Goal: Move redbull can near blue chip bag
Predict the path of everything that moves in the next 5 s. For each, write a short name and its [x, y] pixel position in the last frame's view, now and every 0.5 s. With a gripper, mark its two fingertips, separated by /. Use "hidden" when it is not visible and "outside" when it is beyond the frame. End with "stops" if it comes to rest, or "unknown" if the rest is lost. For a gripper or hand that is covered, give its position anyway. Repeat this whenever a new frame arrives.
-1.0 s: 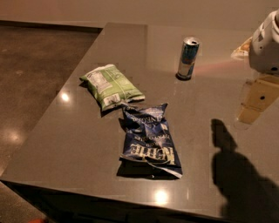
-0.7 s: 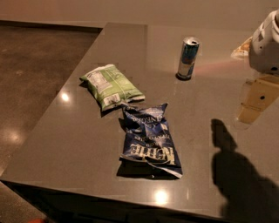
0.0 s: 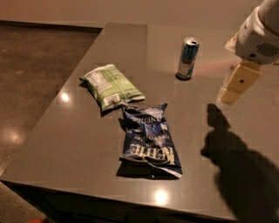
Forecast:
Red Bull can: [188, 58] [188, 58] [188, 58] [188, 58] [188, 58] [188, 58] [192, 58] [196, 61] [200, 74] [205, 88] [205, 105]
robot gripper: [223, 106]/[227, 47] [206, 94]/[220, 43] [192, 79]/[214, 39] [183, 68]/[208, 36] [177, 61]/[202, 35] [178, 58]/[194, 39] [183, 55]/[191, 43] [187, 59]/[196, 47] [192, 71]/[201, 57] [197, 87]/[205, 70] [196, 105]/[205, 87]

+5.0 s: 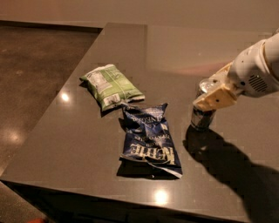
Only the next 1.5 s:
Red Bull can: [205, 105] [203, 111] [198, 115] [199, 115]
robot gripper: [196, 105]/[205, 87] [193, 114]/[203, 93] [190, 118]/[199, 97] [189, 131]/[208, 82]

